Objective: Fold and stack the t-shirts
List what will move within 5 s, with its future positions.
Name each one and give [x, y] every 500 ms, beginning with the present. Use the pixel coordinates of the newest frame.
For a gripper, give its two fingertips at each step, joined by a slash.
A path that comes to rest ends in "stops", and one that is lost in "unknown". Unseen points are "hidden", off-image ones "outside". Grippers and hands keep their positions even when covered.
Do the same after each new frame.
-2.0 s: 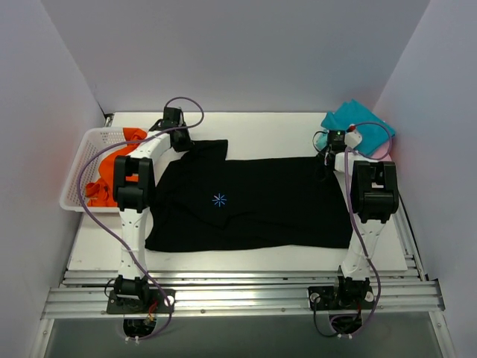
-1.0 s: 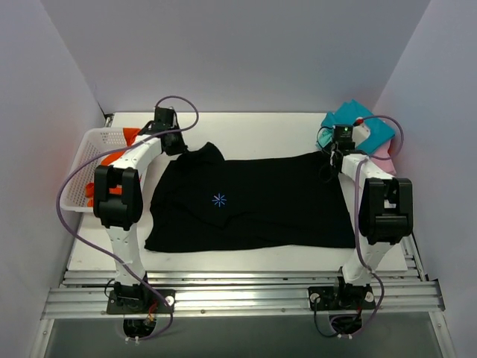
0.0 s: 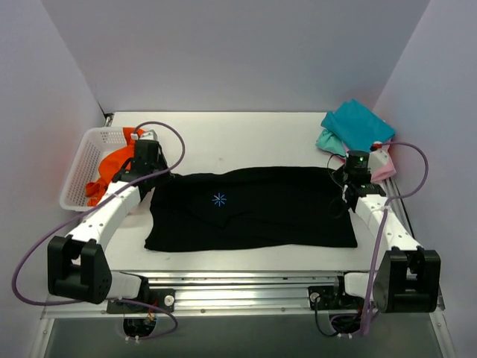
black t-shirt: [250, 209] [250, 215] [251, 216] [252, 217] [252, 218] [252, 218] [251, 218] [250, 219] [250, 217] [248, 207] [251, 198]
left gripper: [171, 175]/[168, 178] [170, 191]/[167, 194] [171, 194]/[158, 182] [174, 194]/[157, 177] [180, 195]/[170, 192] [180, 202]/[173, 204] [180, 205]/[174, 207] [179, 207]/[174, 209] [182, 214]/[178, 216] [191, 190]/[187, 193] [210, 148]/[207, 151]
right gripper: [338, 172]/[341, 169] [341, 192]/[344, 189] [341, 198]/[346, 195] [337, 196]/[348, 190] [329, 184]/[353, 172] [322, 181]/[351, 167] [319, 182]/[347, 167] [315, 185]/[340, 170] [313, 200]/[323, 193] [301, 207]/[306, 203] [283, 226]/[287, 222]

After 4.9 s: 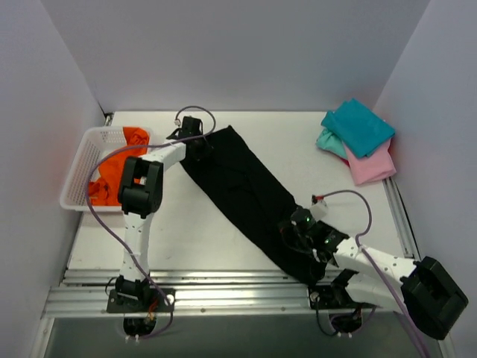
black t-shirt: [250, 198] [258, 191] [258, 191] [258, 191] [258, 191] [260, 191] [240, 199] [232, 202] stops
left gripper: [209, 150]/[205, 153] [222, 131]/[219, 134] [228, 83]/[223, 79] [251, 190]/[245, 175] [256, 239]/[255, 224] [267, 232]/[266, 227] [221, 231]/[220, 227] [208, 237]/[207, 231] [208, 269]/[207, 255] [211, 278]/[211, 266] [211, 279]/[211, 268]
right gripper: [287, 226]/[291, 222] [254, 229]/[258, 224] [242, 231]/[251, 209] [273, 207]/[294, 186] [289, 209]/[310, 188] [296, 210]/[316, 189] [298, 210]/[319, 189] [279, 221]/[295, 197] [266, 271]/[269, 250] [254, 280]/[257, 260] [256, 280]/[260, 264]

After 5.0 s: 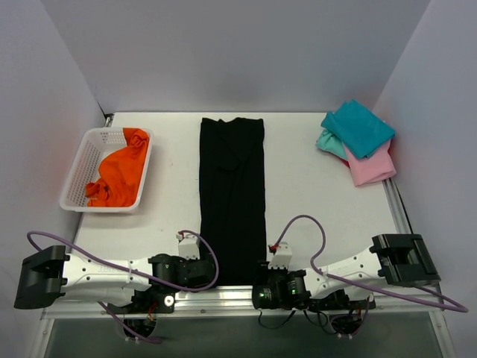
black t-shirt: [232, 202] [233, 202] [234, 203] [236, 196] [236, 178] stops
left gripper: [211, 279]/[211, 268] [218, 279]/[217, 275] [214, 278]/[213, 274] [208, 262]/[207, 258] [207, 223]/[204, 219] [216, 177]/[208, 163] [225, 131]/[213, 106] [211, 207]/[200, 180] [212, 217]/[202, 189] [212, 216]/[203, 189] [210, 217]/[203, 197]
right gripper: [256, 280]/[260, 263] [262, 278]/[264, 271] [263, 278]/[265, 272] [267, 263]/[269, 259] [268, 224]/[271, 219] [253, 178]/[261, 167] [238, 133]/[252, 114] [272, 206]/[287, 180] [267, 214]/[278, 189] [266, 215]/[272, 189] [263, 217]/[267, 206]

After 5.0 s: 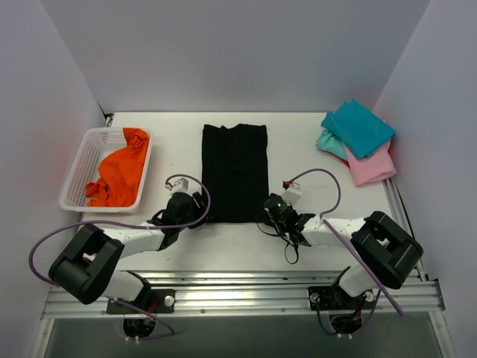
black t-shirt: [236, 175] [239, 175] [237, 198] [235, 191] [233, 183] [232, 176] [231, 173] [231, 174] [231, 174] [232, 171] [252, 153]
left gripper: [209, 217]/[203, 198] [211, 219]/[209, 215] [202, 238]/[200, 234] [202, 207]/[199, 203] [201, 175]/[199, 172] [202, 148]/[195, 137] [199, 149]/[184, 124] [193, 177]/[177, 152] [193, 176]/[178, 151] [194, 175]/[178, 151] [197, 175]/[178, 152]
right gripper: [262, 217]/[267, 207] [268, 218]/[270, 214] [272, 235]/[274, 231] [267, 204]/[270, 200] [262, 171]/[265, 168] [262, 142]/[268, 132] [267, 139]/[278, 116] [262, 168]/[273, 144] [248, 165]/[257, 146] [253, 165]/[256, 160] [275, 139]/[278, 136]

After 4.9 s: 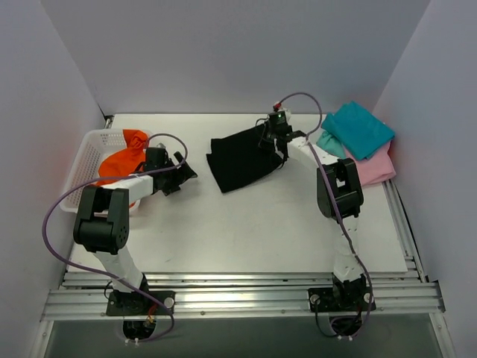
black t-shirt: [245, 157] [282, 136] [299, 129] [344, 115] [360, 114] [353, 128] [362, 140] stops
left gripper: [197, 176]/[178, 152] [200, 173]/[179, 150] [202, 171]/[181, 148] [204, 168]/[182, 146] [208, 167]/[186, 145] [209, 167]/[188, 145] [216, 168]/[196, 146] [216, 169]/[197, 146] [212, 174]/[194, 150] [202, 169]/[184, 145] [193, 164]/[175, 139]
right gripper: [269, 142]/[272, 139] [302, 124]/[305, 121] [316, 116]/[319, 113] [361, 98]/[364, 95] [383, 99]/[386, 96] [381, 123]/[384, 120] [387, 142]/[390, 138] [382, 121]/[398, 109] [350, 127]/[372, 108] [327, 146]/[346, 124] [312, 159]/[330, 134]

